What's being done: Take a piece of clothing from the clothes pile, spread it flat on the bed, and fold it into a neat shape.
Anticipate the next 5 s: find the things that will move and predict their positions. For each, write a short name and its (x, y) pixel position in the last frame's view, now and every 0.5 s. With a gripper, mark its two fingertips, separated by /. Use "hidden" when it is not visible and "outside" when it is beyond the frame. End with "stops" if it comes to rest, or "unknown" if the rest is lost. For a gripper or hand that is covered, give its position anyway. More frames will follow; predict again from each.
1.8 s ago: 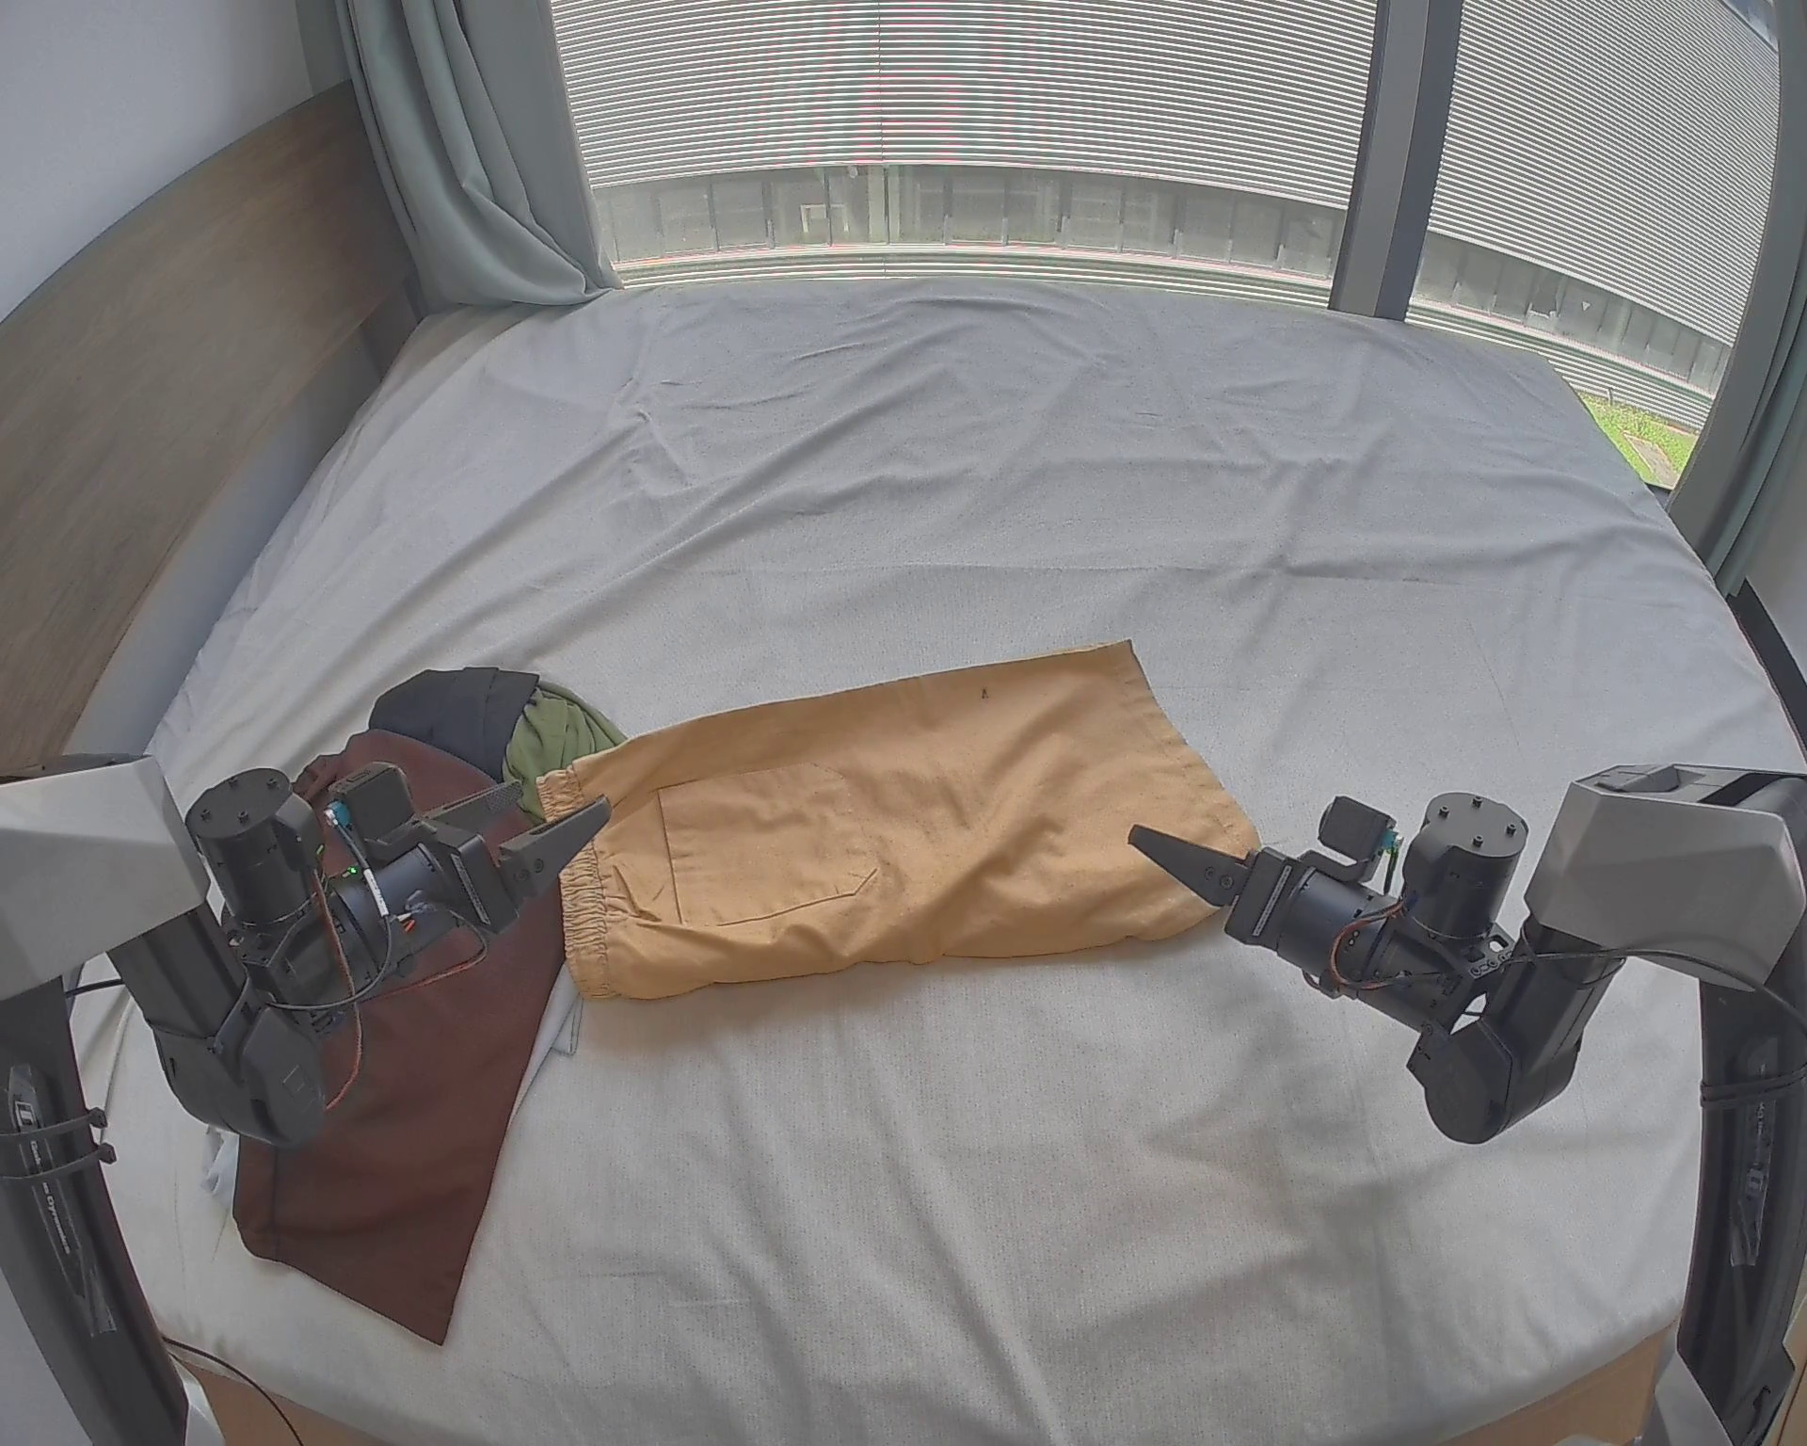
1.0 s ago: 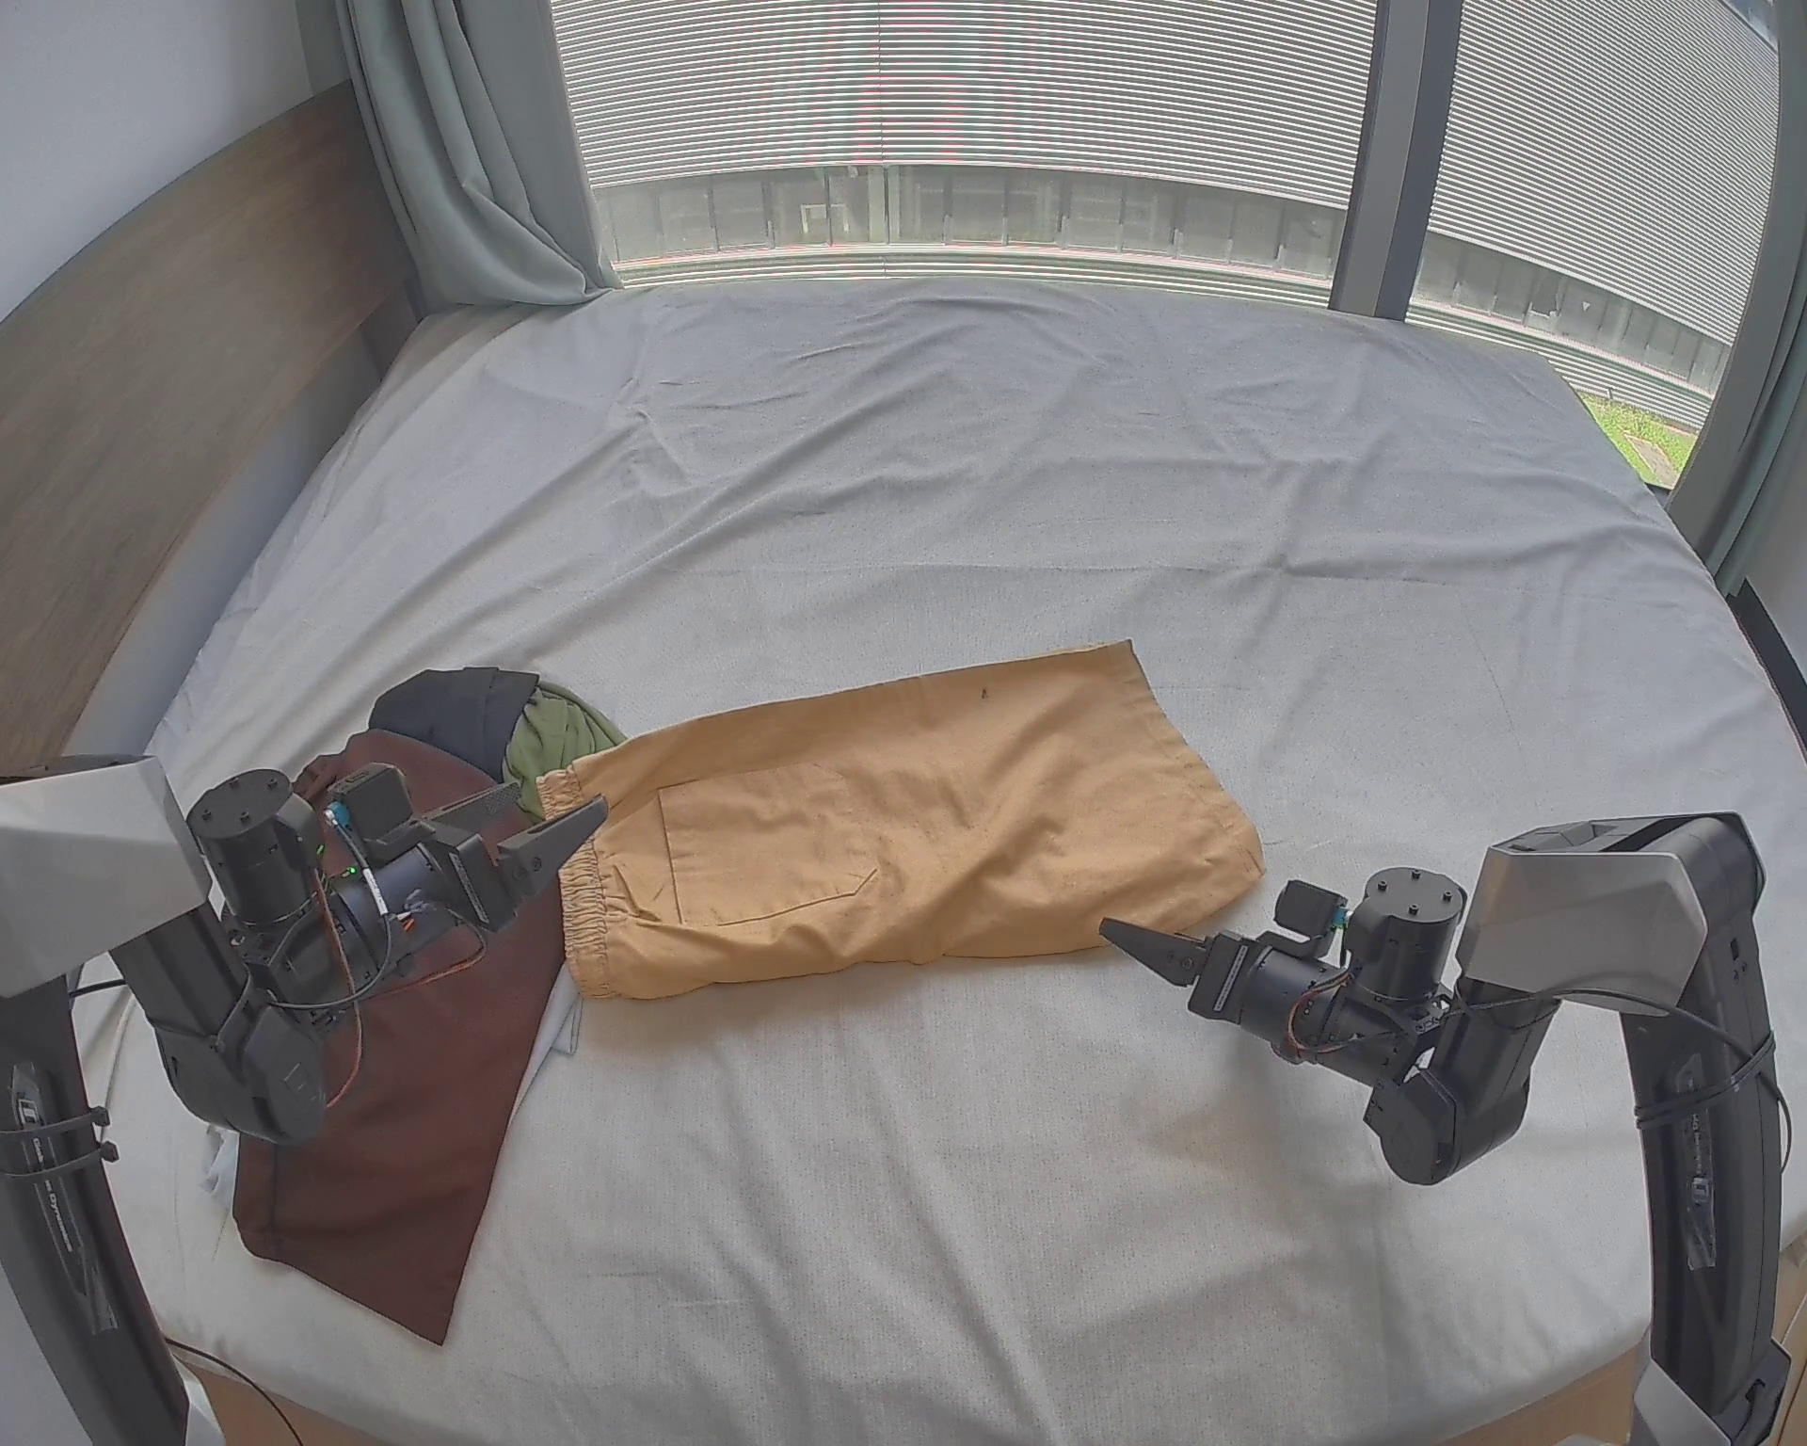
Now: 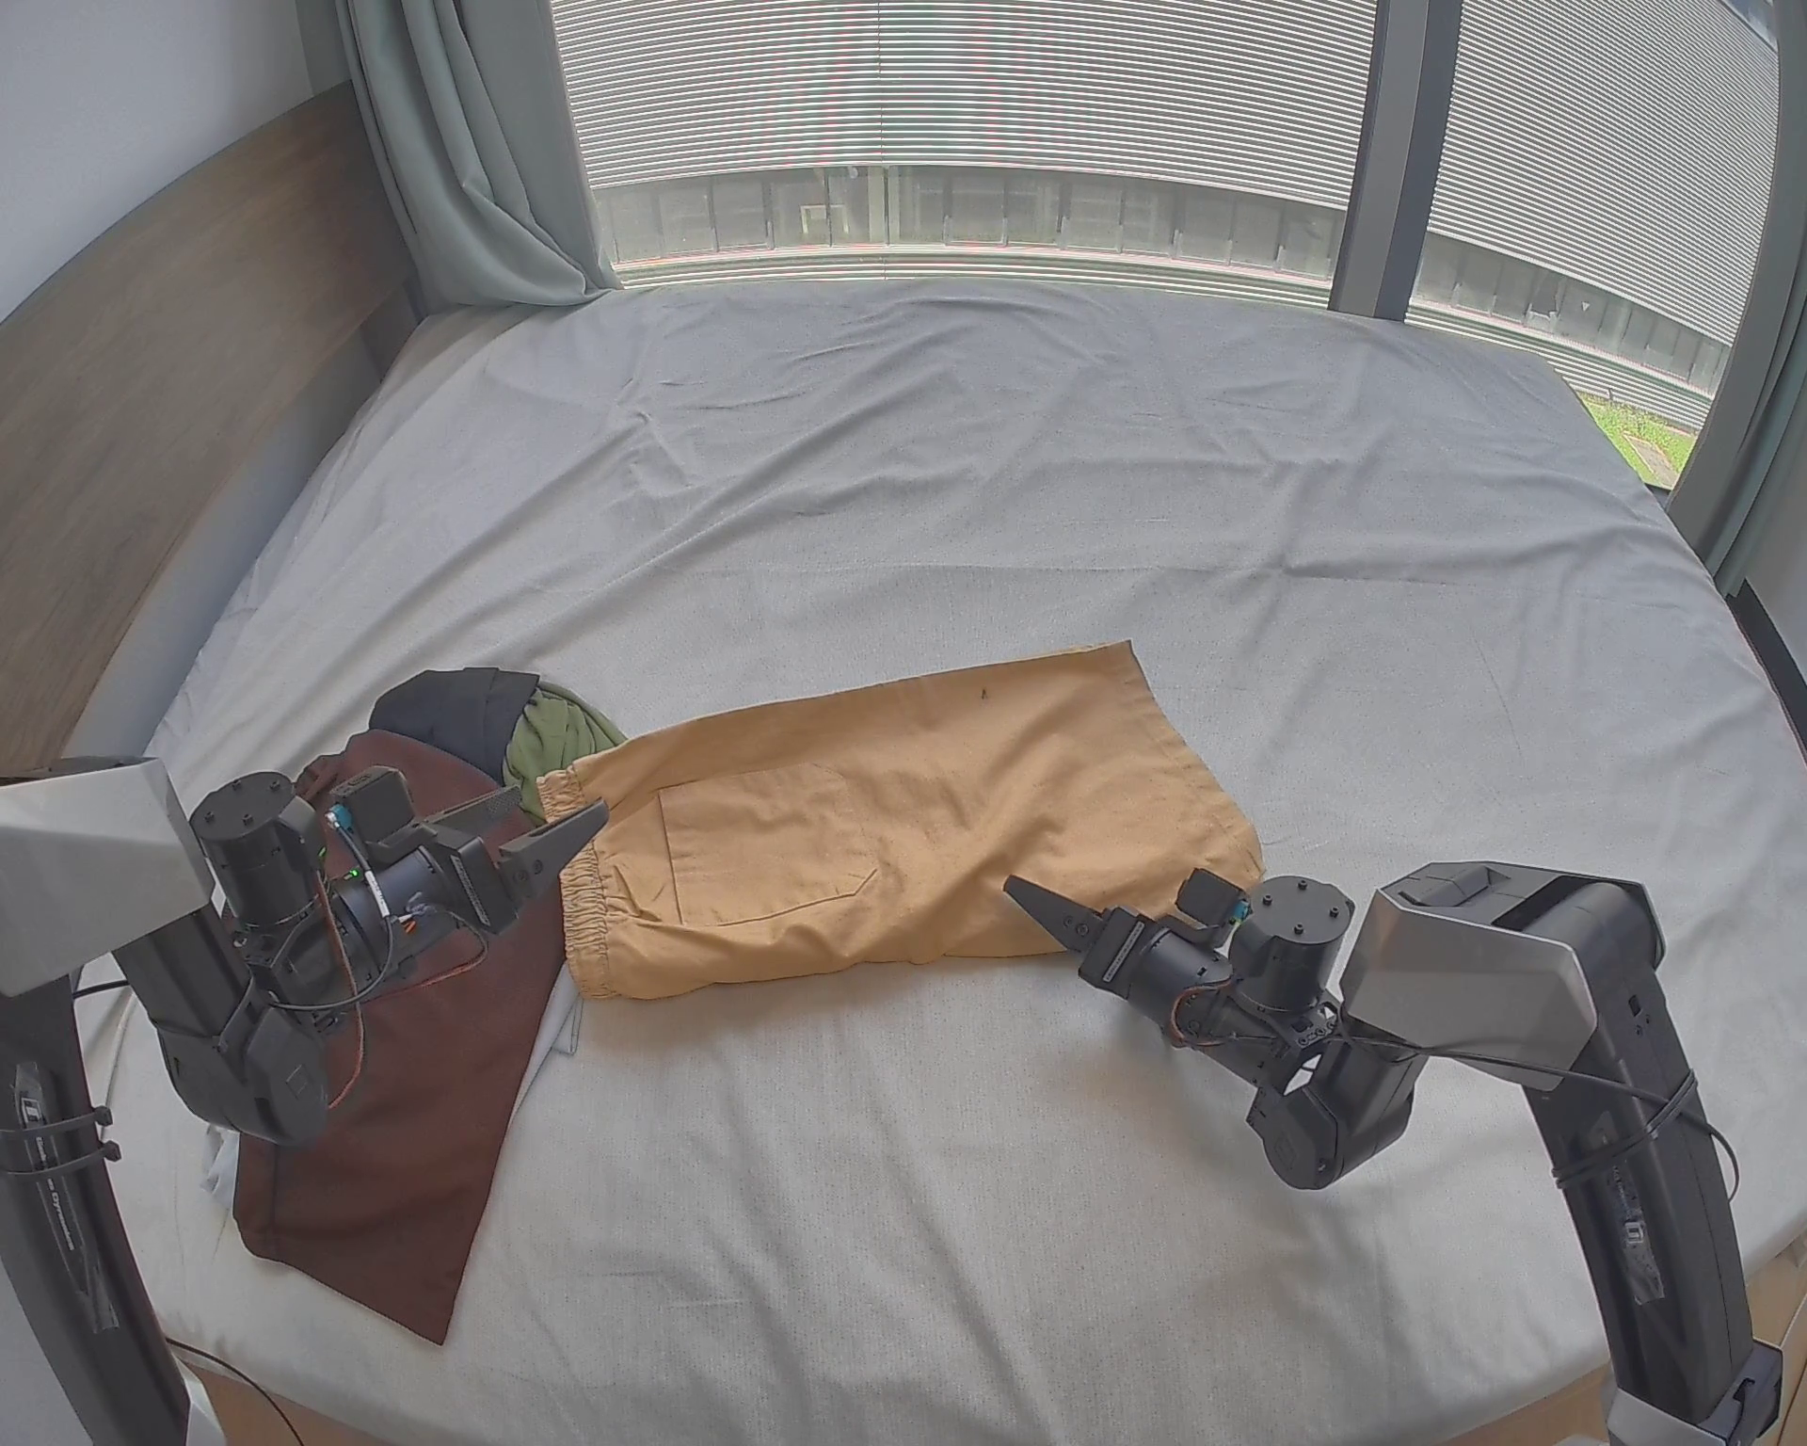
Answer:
tan shorts: (918, 828) (920, 831) (923, 835) (926, 839) (963, 887) (1002, 957) (1014, 988) stops
robot's right gripper: (1014, 881)/(1076, 910) (1007, 882)/(1070, 910) (1036, 904)/(1046, 908) (1050, 918)/(1054, 920) (1095, 968)/(1100, 970) (1148, 1052)/(1153, 1053) (1168, 1096)/(1173, 1096) (1126, 1139)/(1212, 1145) (1133, 1183)/(1211, 1167) (1167, 1099)/(1240, 1093) (1174, 1115)/(1247, 1119)

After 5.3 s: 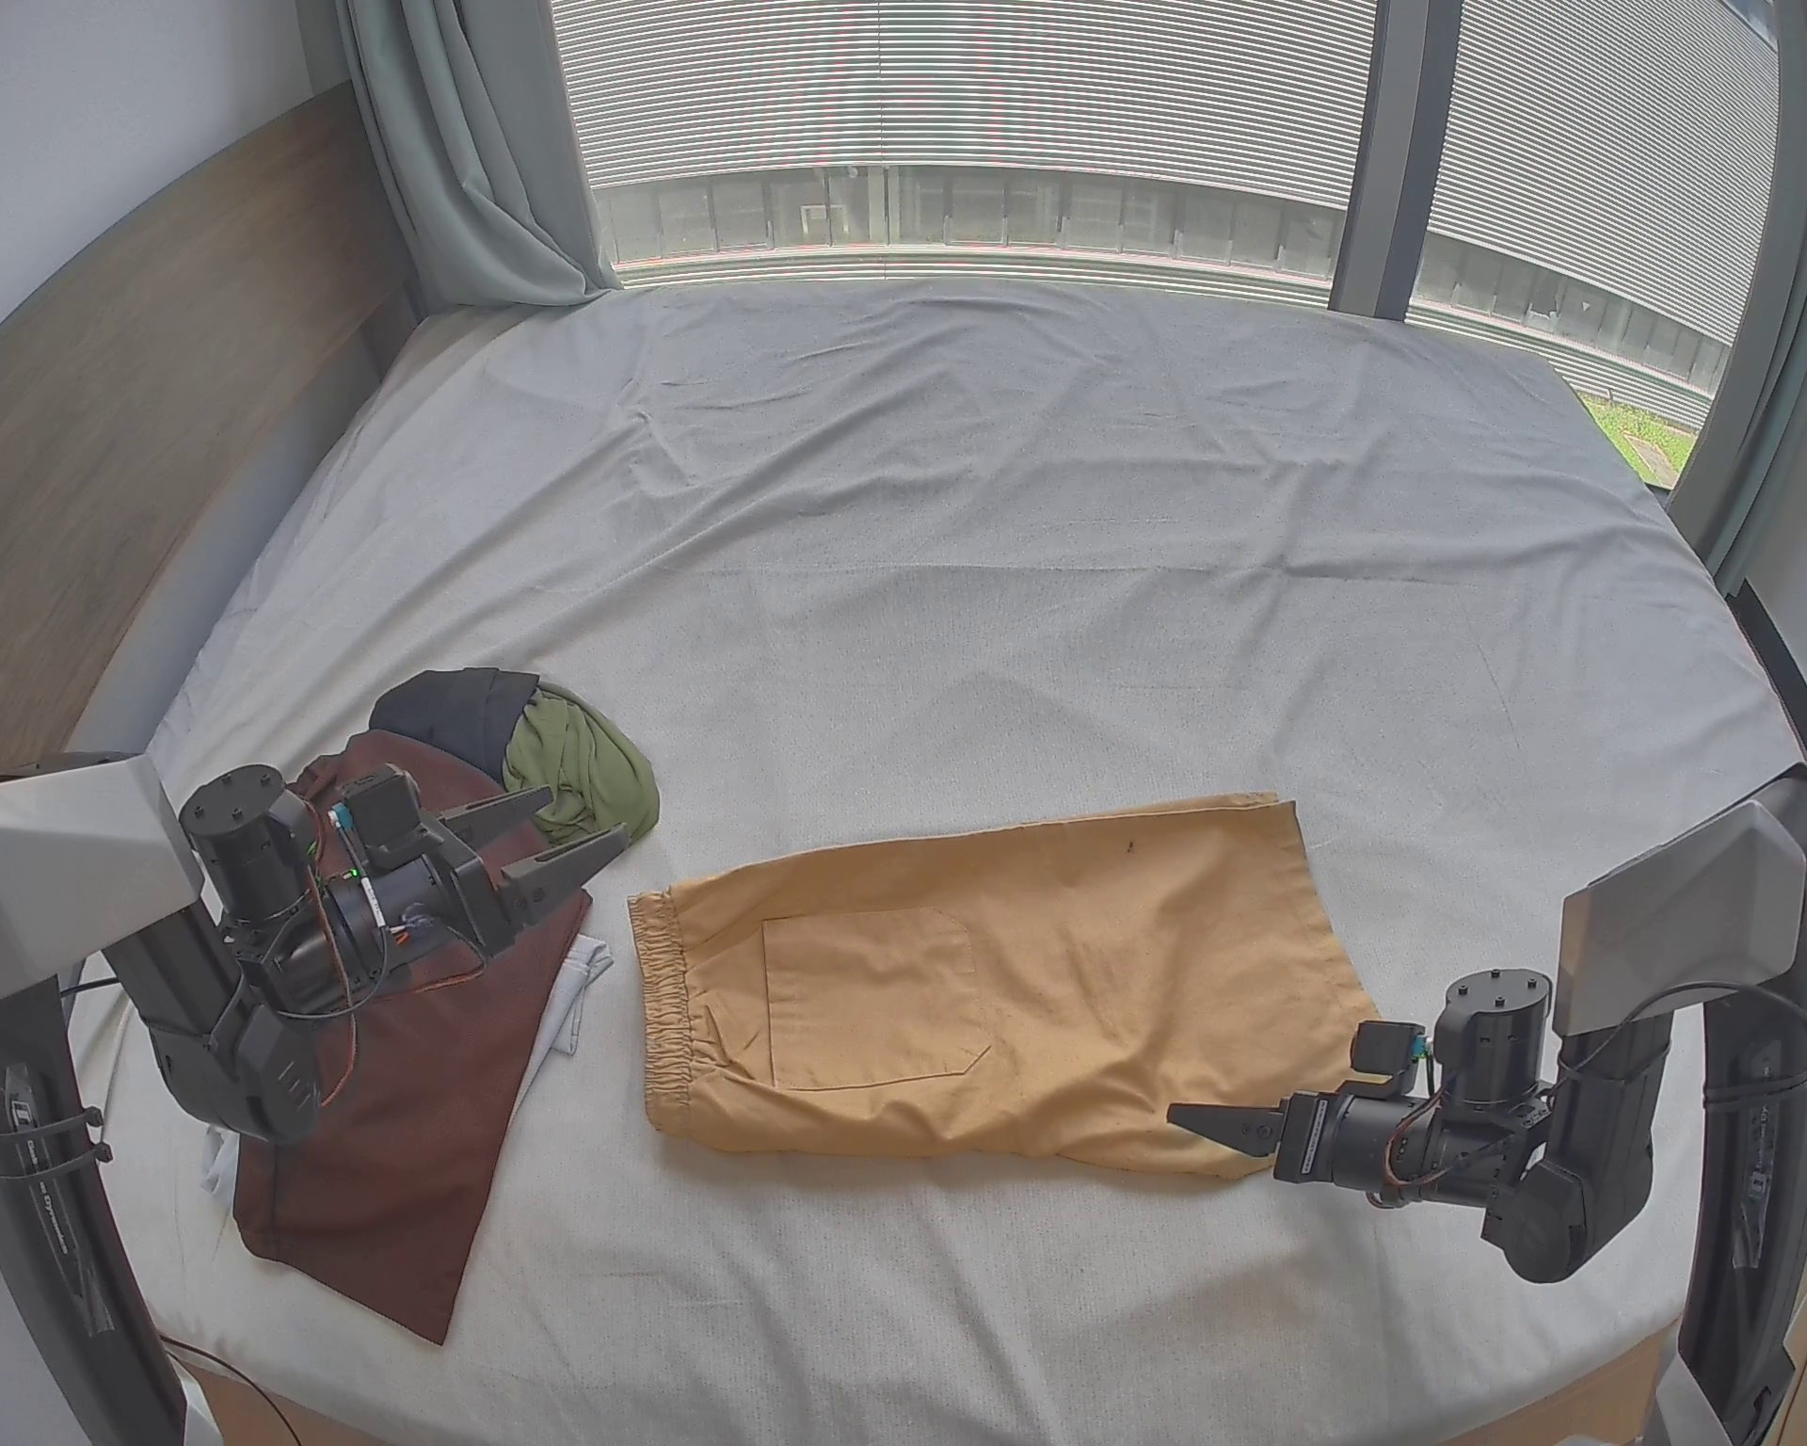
robot's left gripper: (549, 797)/(621, 837) (553, 819)/(625, 857) (558, 841)/(629, 878) (587, 914)/(652, 931) (612, 982)/(677, 995) (629, 1039)/(697, 1048) (660, 1051)/(725, 1049) (685, 1038)/(759, 1038) (697, 1025)/(776, 1025) (727, 1025)/(738, 1025) (710, 1010)/(721, 1011)
robot's right gripper: (1173, 1107)/(1247, 1110) (1185, 1002)/(1251, 997) (1190, 970)/(1253, 958) (1197, 960)/(1259, 946) (1201, 961)/(1263, 947) (1202, 962)/(1263, 948) (1198, 968)/(1260, 955) (1189, 984)/(1254, 967) stops

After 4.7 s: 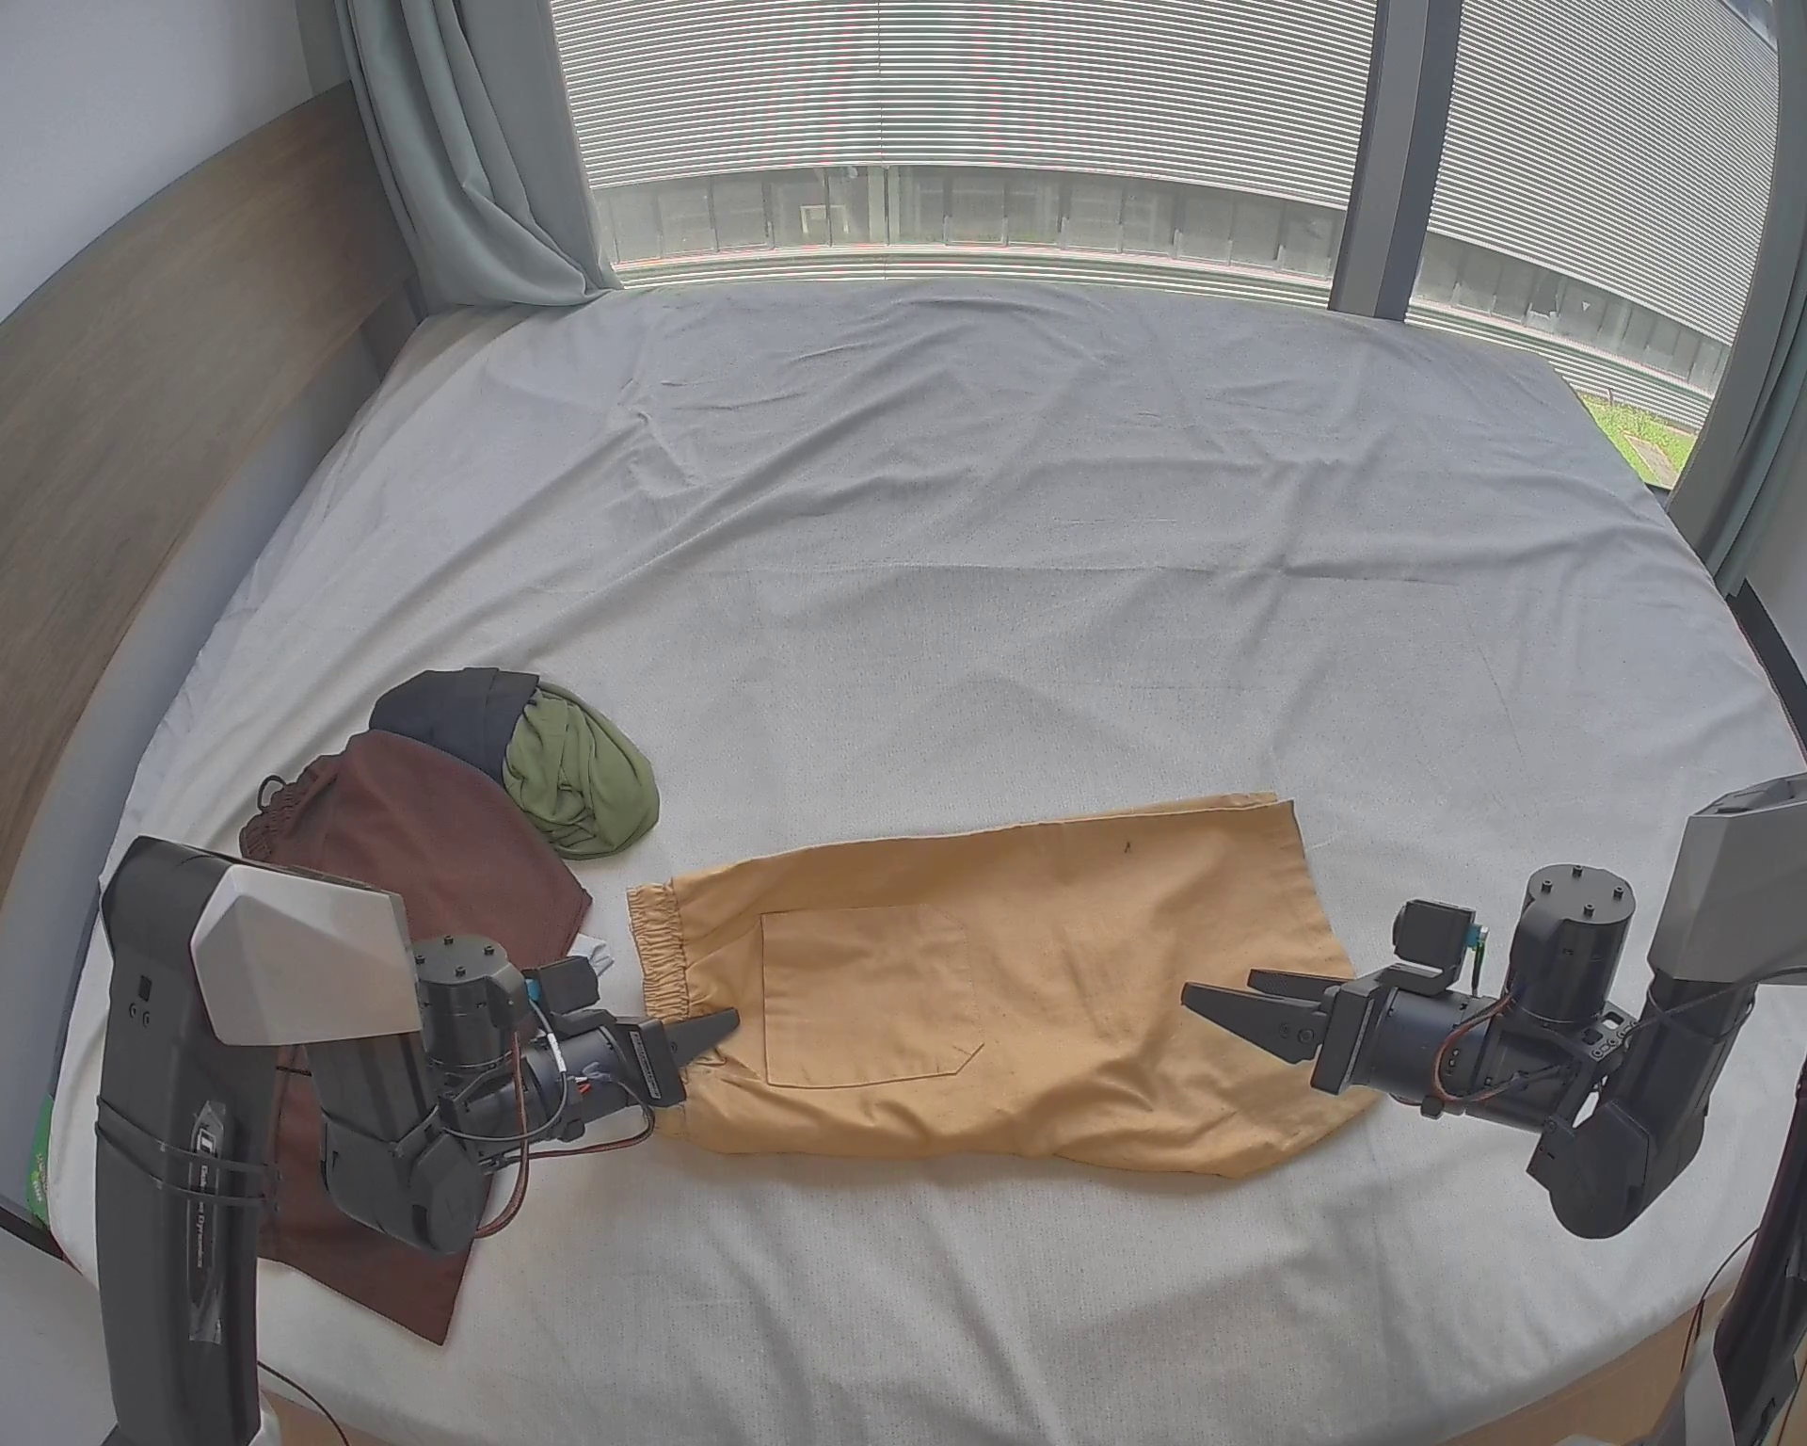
tan shorts: (1014, 991) (996, 993) (978, 995) (953, 997) (916, 998) (880, 1005) (844, 1011) (865, 1011) (886, 1008) (907, 1005) (933, 1003)
robot's left gripper: (723, 1018)/(734, 1018) (702, 1001)/(713, 1002) (675, 995)/(685, 996) (657, 984)/(666, 985) (606, 968)/(613, 969) (562, 974)/(567, 976) (528, 973)/(532, 975) (556, 943)/(561, 945) (629, 932)/(637, 935) (671, 922)/(679, 926) (740, 895)/(749, 897)
robot's right gripper: (1188, 987)/(1253, 972) (1183, 1000)/(1249, 981) (1179, 1009)/(1246, 989) (1180, 1009)/(1246, 989) (1178, 1011)/(1245, 991) stops

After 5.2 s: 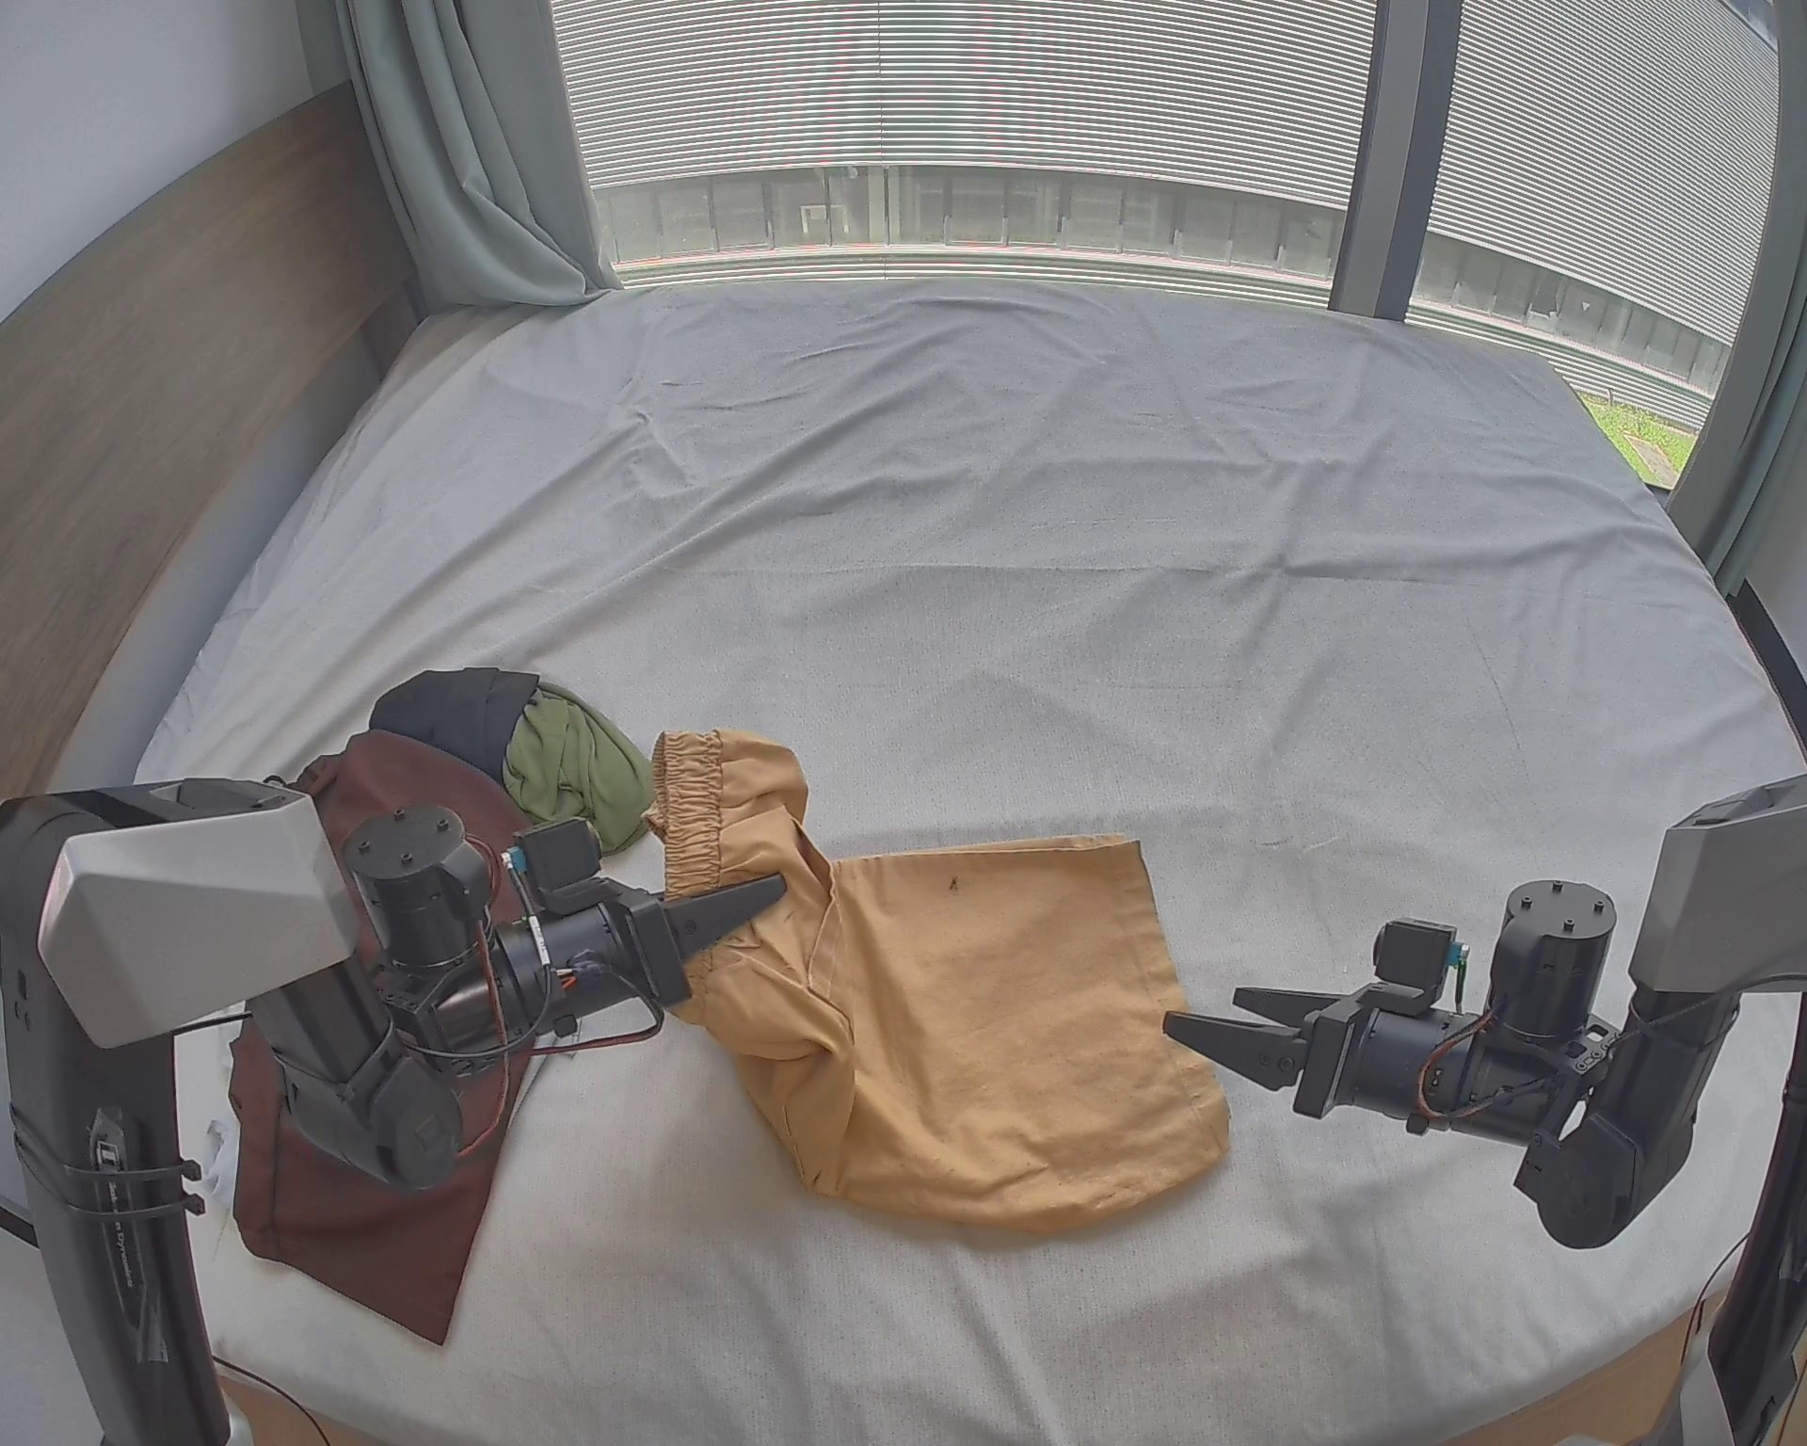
tan shorts: (943, 1003) (966, 1005) (987, 1011) (1008, 1017) (1015, 1028) (1021, 1033) stops
robot's left gripper: (771, 884)/(780, 887) (862, 893)/(872, 895) (929, 894)/(939, 897) (1016, 937)/(1026, 938) (1057, 1000)/(1067, 1001) (1022, 992)/(1098, 1000) (953, 946)/(1032, 954) (785, 904)/(859, 924) (679, 918)/(745, 983) (654, 948)/(722, 1030) (641, 934)/(710, 1014)
robot's right gripper: (1170, 1016)/(1238, 990) (1176, 999)/(1245, 976) (1183, 982)/(1251, 961) (1203, 949)/(1270, 934) (1207, 937)/(1273, 923) (1206, 942)/(1272, 928) (1200, 954)/(1267, 938) (1185, 969)/(1253, 950) (1158, 987)/(1229, 964) (1108, 1076)/(1181, 1042) (1099, 1141)/(1175, 1109)

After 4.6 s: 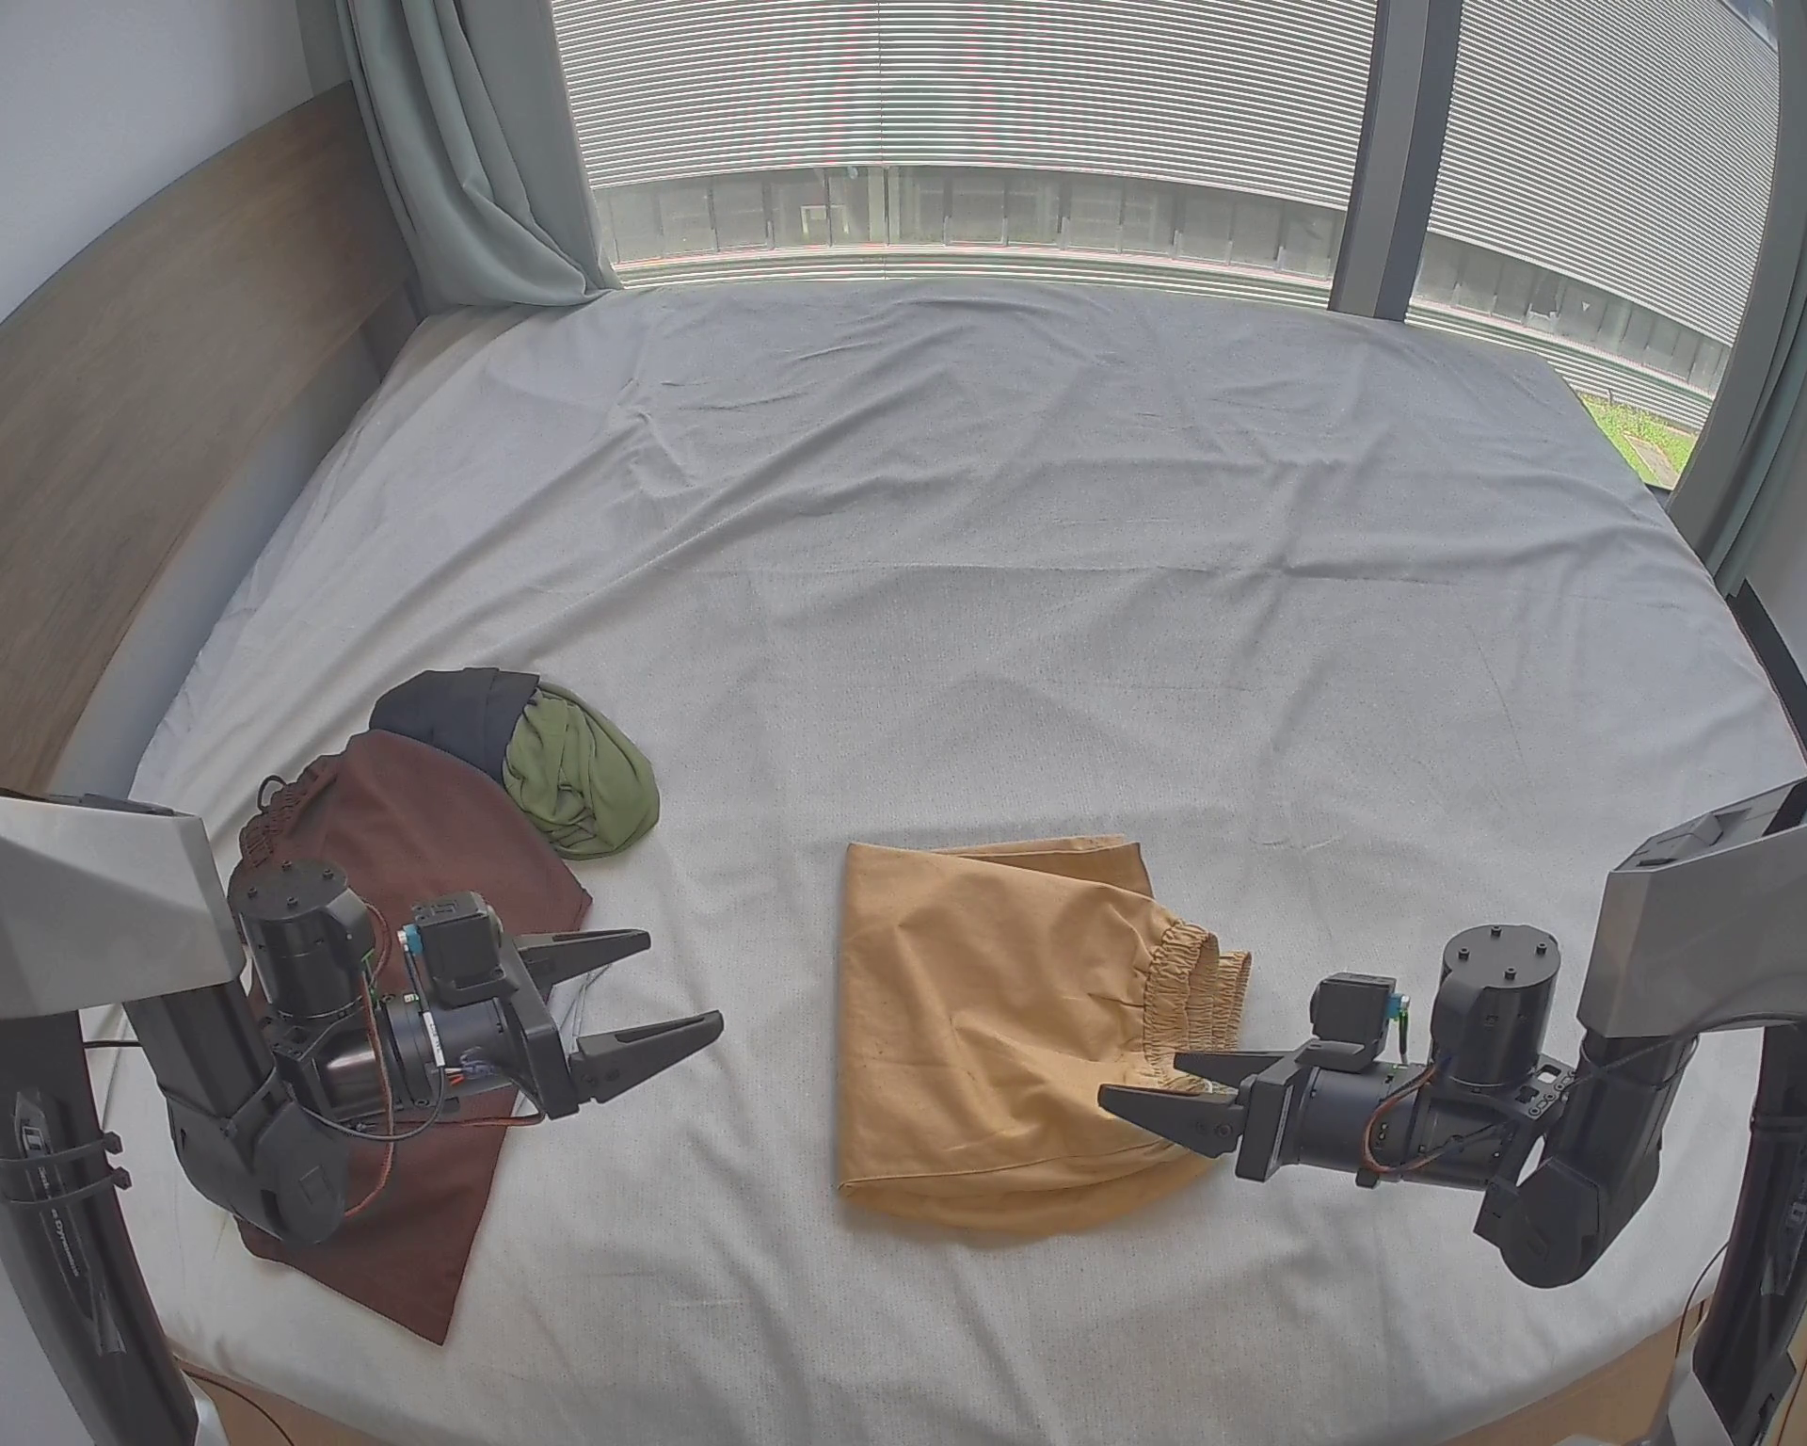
robot's left gripper: (649, 943)/(717, 1024) (639, 933)/(708, 1013) (629, 925)/(698, 1003) (621, 922)/(690, 999) (616, 919)/(685, 995) (612, 912)/(681, 987) (606, 905)/(675, 979) (604, 904)/(673, 978) (604, 903)/(673, 977) (604, 903)/(674, 977) (601, 889)/(671, 963)
robot's right gripper: (1104, 1088)/(1178, 1054) (1099, 1152)/(1175, 1121) (1098, 1167)/(1175, 1136) (1136, 1118)/(1211, 1089) (1190, 1120)/(1267, 1090) (1178, 1145)/(1254, 1119) (1142, 1140)/(1215, 1129) (1074, 1125)/(1147, 1115) (1097, 1099)/(1145, 1096) (1108, 1097)/(1127, 1095) (1090, 1035)/(1107, 1035)

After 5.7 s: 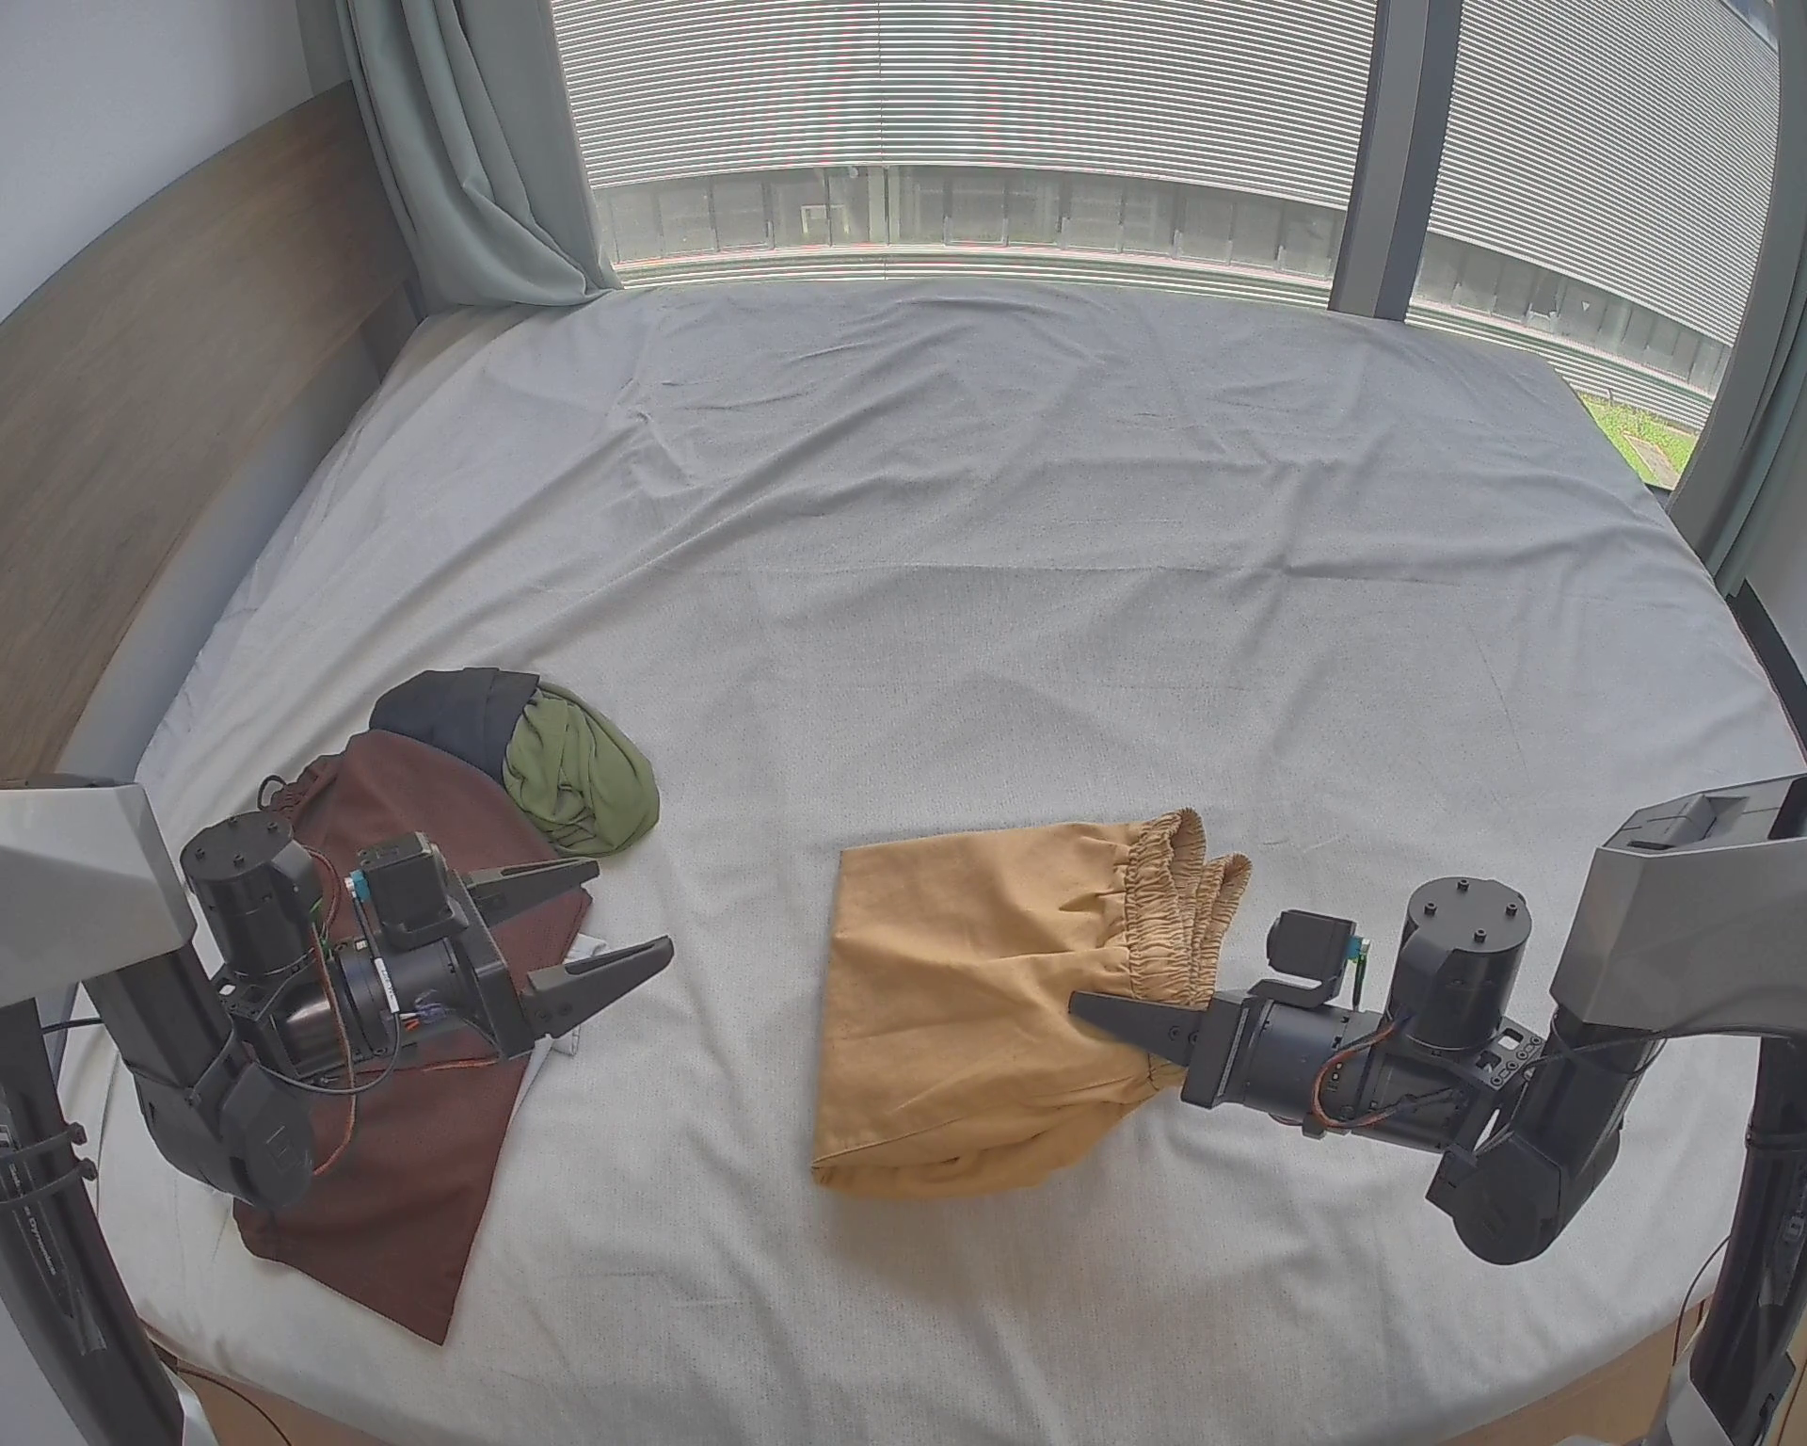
tan shorts: (1011, 997) (996, 931) (982, 813) (970, 718) (972, 677) (976, 668) (973, 670) (983, 617) (975, 692) (970, 763) (968, 787)
robot's right gripper: (1075, 995)/(1092, 994) (1058, 880)/(1072, 886) (1064, 717)/(1072, 731) (1060, 631)/(1064, 645) (1069, 528)/(1070, 545) (1045, 608)/(1047, 623) (1047, 589)/(1049, 603) (1053, 545)/(1054, 559) (1037, 704)/(1042, 718) (1036, 785)/(1041, 796) (1037, 815)/(1043, 826)

